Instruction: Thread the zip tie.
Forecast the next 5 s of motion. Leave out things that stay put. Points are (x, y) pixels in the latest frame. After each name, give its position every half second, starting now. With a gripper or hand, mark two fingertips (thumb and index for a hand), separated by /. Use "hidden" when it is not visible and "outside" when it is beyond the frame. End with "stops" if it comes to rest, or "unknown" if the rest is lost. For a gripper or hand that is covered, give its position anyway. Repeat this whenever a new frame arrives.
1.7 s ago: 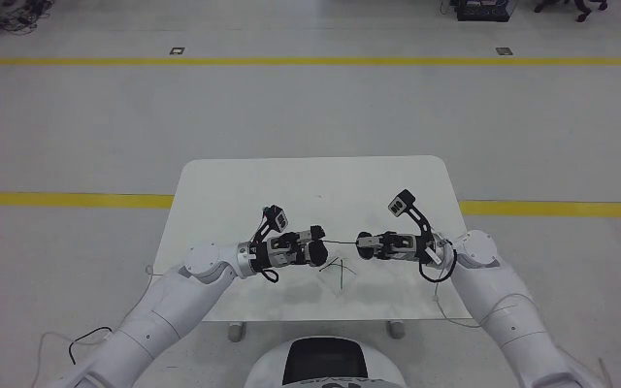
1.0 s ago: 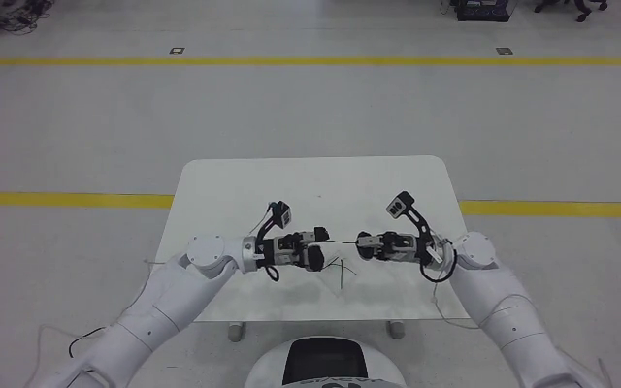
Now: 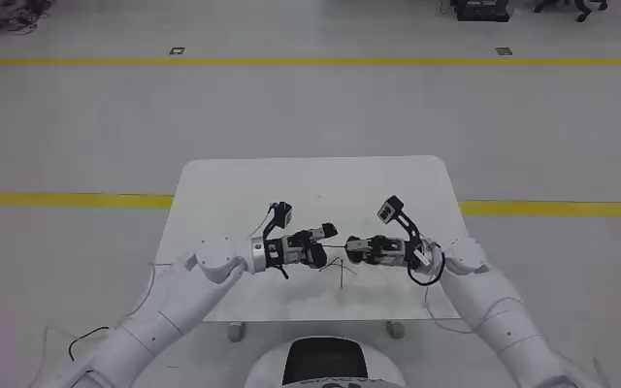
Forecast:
robot's left gripper: (323, 256)/(333, 228) (325, 256)/(331, 227) (326, 257)/(332, 228) (332, 253)/(336, 233) (337, 250)/(339, 241) (340, 252)/(341, 246) (340, 251)/(341, 247) (340, 249)/(340, 248) (340, 250)/(340, 249) (340, 251)/(340, 250) (334, 248)/(335, 248)
robot's right gripper: (345, 245)/(345, 246) (344, 248)/(343, 248) (342, 248)/(342, 249) (342, 248)/(341, 249) (342, 249)/(342, 249) (342, 249)/(342, 250) (342, 250)/(342, 250) (342, 251)/(342, 251) (342, 252)/(341, 252) (341, 252)/(341, 252) (357, 233)/(347, 254)

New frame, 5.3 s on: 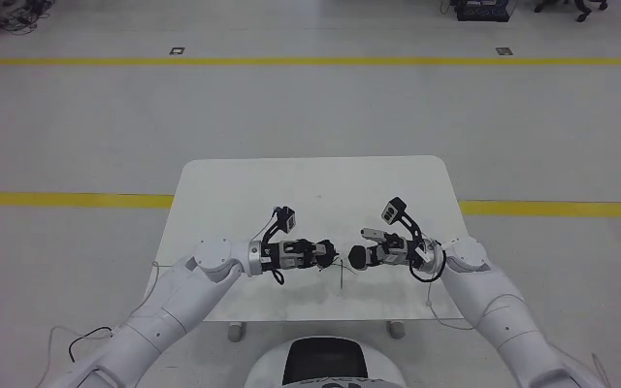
black zip tie: (321, 253) (293, 240) (283, 237) (283, 237) (269, 231) (258, 227) stops
robot's left gripper: (334, 251)/(334, 251) (307, 235)/(307, 235) (297, 232)/(297, 232) (297, 232)/(297, 232) (291, 228)/(291, 227) (271, 220)/(271, 220) stops
robot's right gripper: (364, 230)/(349, 258) (364, 230)/(349, 258) (353, 238)/(346, 258) (327, 267)/(348, 270) (317, 265)/(349, 261) (314, 262)/(356, 257) (317, 268)/(361, 255) (317, 271)/(362, 256) (315, 276)/(359, 257) (315, 275)/(360, 258) (313, 278)/(354, 262)

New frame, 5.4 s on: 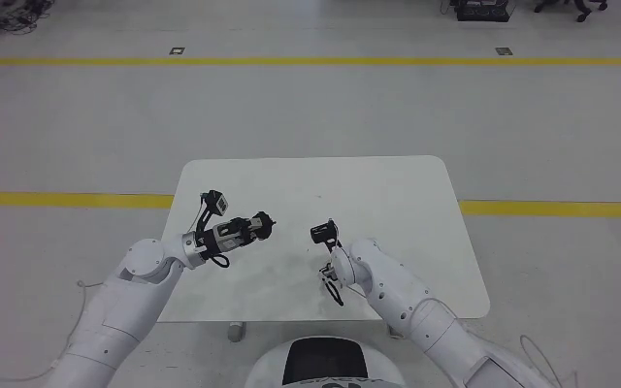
green zip tie: (342, 274) (342, 274) (342, 274) (342, 274) (341, 275) (341, 275) (341, 275) (342, 273) (342, 272) (344, 270) (346, 262)
robot's right gripper: (322, 275)/(348, 265) (327, 276)/(350, 267) (328, 277)/(350, 269) (329, 277)/(350, 270) (332, 277)/(347, 272) (335, 273)/(344, 270) (339, 275)/(343, 273) (340, 273)/(340, 273) (341, 272)/(342, 272) (347, 273)/(347, 273) (350, 264)/(350, 264)

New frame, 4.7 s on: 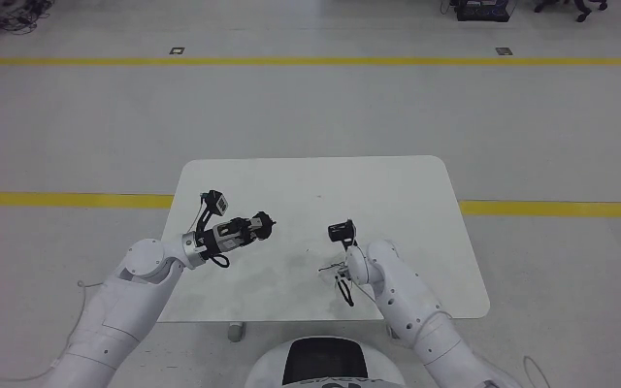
black zip tie: (259, 227) (259, 227) (259, 227) (267, 232) (281, 242) (302, 261) (291, 255) stops
green zip tie: (344, 270) (347, 256) (343, 239) (337, 229) (329, 225) (320, 222) (325, 220) (328, 219) (327, 221) (319, 234) (315, 236)
robot's left gripper: (271, 220)/(271, 220) (271, 220)/(271, 220) (271, 220)/(271, 220) (271, 220)/(271, 220) (300, 242)/(300, 242) (314, 259)/(315, 259) (302, 250)/(302, 249) stops
robot's right gripper: (349, 271)/(349, 271) (348, 257)/(349, 257) (347, 248)/(347, 247) (337, 227)/(337, 227) (325, 221)/(325, 221) (320, 219)/(321, 219) (324, 217)/(325, 217) (327, 215)/(328, 215) (326, 218)/(327, 217) (319, 230)/(319, 230) (315, 232)/(315, 231)

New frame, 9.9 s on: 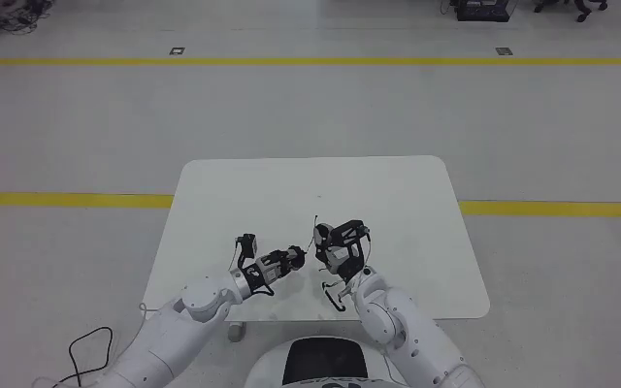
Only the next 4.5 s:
green zip tie: (313, 233) (318, 235) (322, 237) (324, 240) stops
robot's right gripper: (314, 228)/(314, 228) (314, 228)/(314, 228) (328, 231)/(328, 231) (325, 234)/(325, 234) (325, 241)/(325, 240) stops

